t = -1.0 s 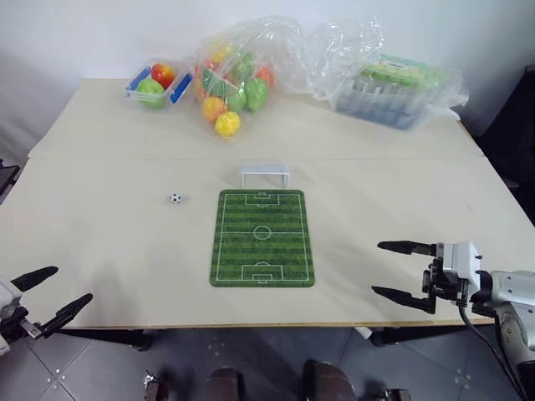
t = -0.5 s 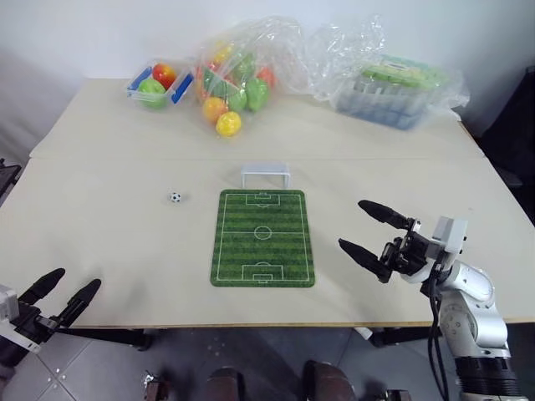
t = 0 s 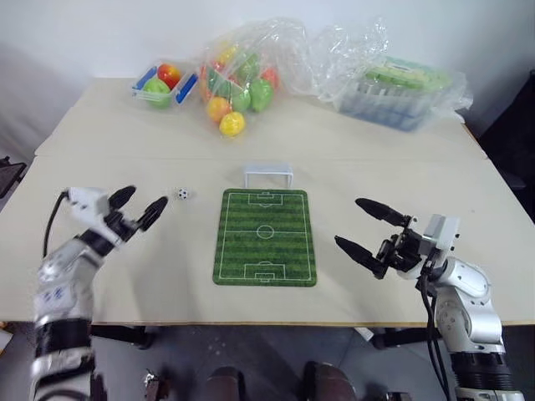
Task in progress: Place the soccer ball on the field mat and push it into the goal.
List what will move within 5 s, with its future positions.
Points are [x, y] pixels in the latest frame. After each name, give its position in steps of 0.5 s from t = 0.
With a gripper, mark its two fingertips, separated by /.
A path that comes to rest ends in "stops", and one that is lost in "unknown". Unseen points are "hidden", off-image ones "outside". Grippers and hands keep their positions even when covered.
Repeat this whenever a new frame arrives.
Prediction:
small black and white soccer ball: [183, 194] [176, 197] [183, 185] [251, 262] [267, 273] [273, 272] [267, 275] [267, 273] [267, 273] [274, 222] [274, 188]
left gripper: [135, 187]/[166, 198] [165, 180]/[193, 190] [186, 179]/[196, 184] [260, 256]/[260, 271] [276, 264]/[277, 285] [283, 261]/[283, 287] [255, 269]/[255, 294] [233, 306]/[233, 314] [276, 284]/[276, 290] [277, 195]/[278, 199] [172, 226]/[175, 230]
right gripper: [355, 200]/[335, 237] [357, 210]/[335, 244] [363, 214]/[339, 246] [386, 247]/[380, 293] [385, 248]/[378, 295] [380, 250]/[372, 297] [374, 254]/[368, 302] [374, 256]/[367, 305] [374, 273]/[369, 325] [424, 234]/[386, 257] [425, 225]/[390, 255]

